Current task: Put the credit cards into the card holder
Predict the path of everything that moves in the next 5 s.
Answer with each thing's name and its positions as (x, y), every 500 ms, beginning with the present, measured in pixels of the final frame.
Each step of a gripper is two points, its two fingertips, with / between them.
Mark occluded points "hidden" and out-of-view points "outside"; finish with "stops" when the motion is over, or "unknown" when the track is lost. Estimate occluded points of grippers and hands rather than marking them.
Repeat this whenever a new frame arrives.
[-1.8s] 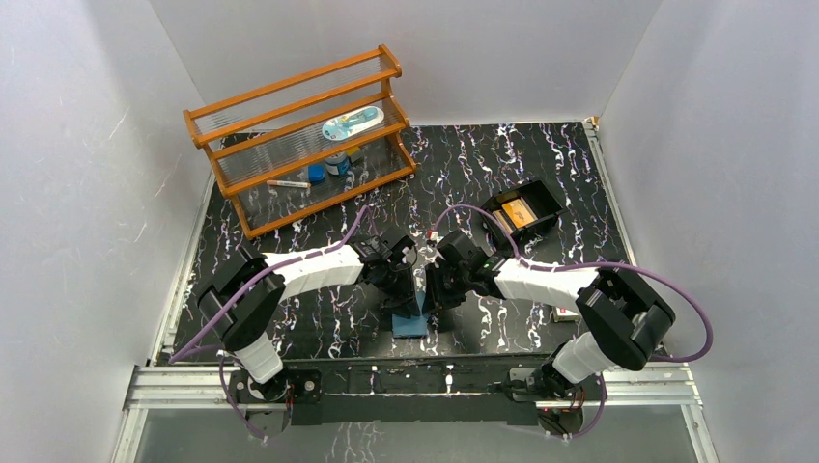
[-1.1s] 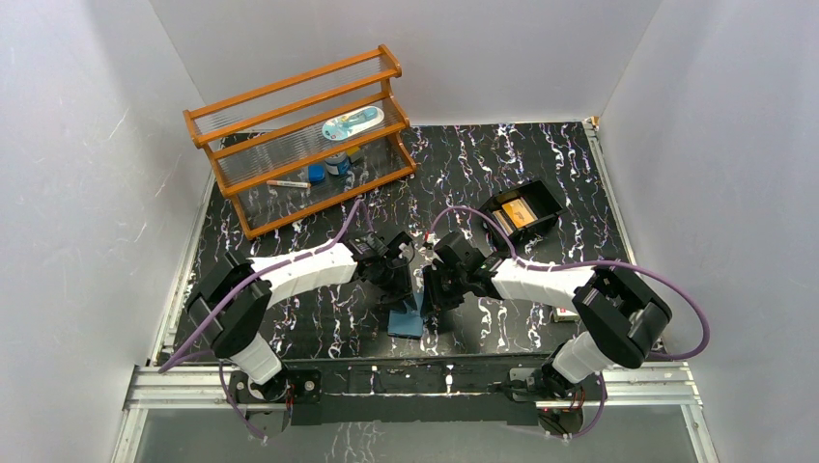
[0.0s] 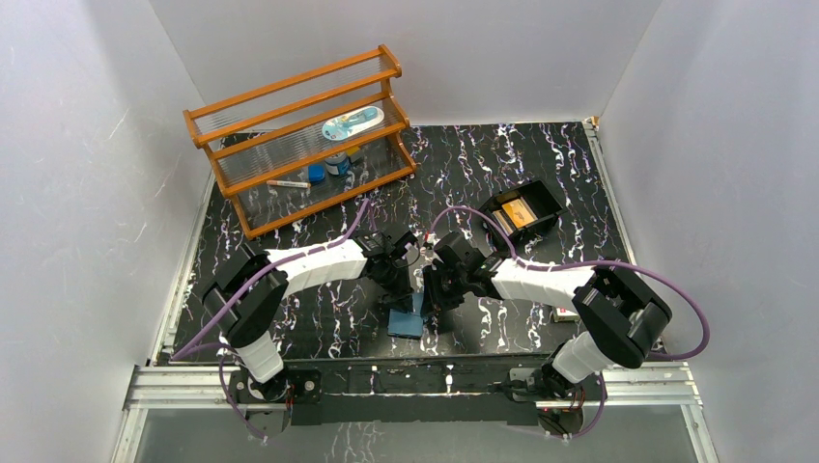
robot's left gripper: (406, 310)/(412, 309) (408, 310)/(413, 309) (411, 310)/(413, 310) (394, 293)/(404, 289) (385, 311)/(394, 307) (387, 314)/(395, 310) (392, 322)/(398, 318) stops

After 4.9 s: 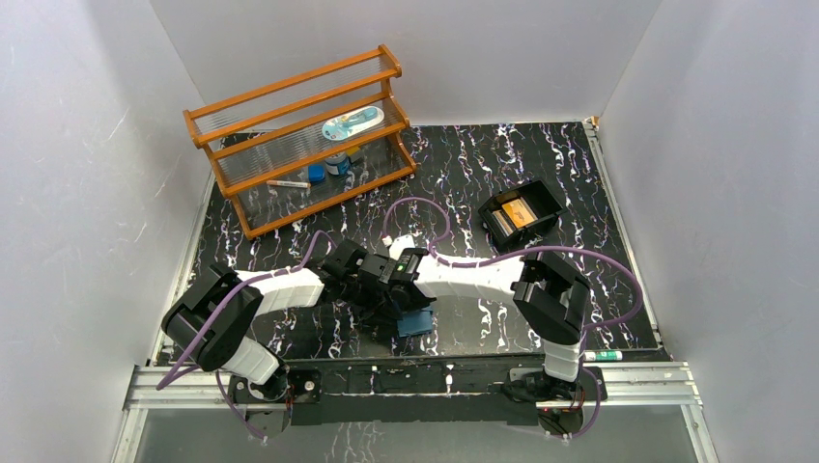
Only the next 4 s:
robot's left gripper: (396, 321)/(401, 317) (396, 321)/(401, 318) (396, 322)/(401, 318) (396, 322)/(401, 318) (395, 323)/(400, 319) (395, 322)/(400, 319) (394, 323)/(400, 319) (394, 300)/(402, 296) (351, 220)/(390, 211)
robot's right gripper: (421, 303)/(421, 303) (417, 306)/(417, 306) (416, 307)/(416, 307) (416, 308)/(416, 308) (416, 308)/(416, 308) (415, 307)/(415, 307) (409, 308)/(409, 308) (402, 286)/(413, 285) (430, 230)/(467, 227)

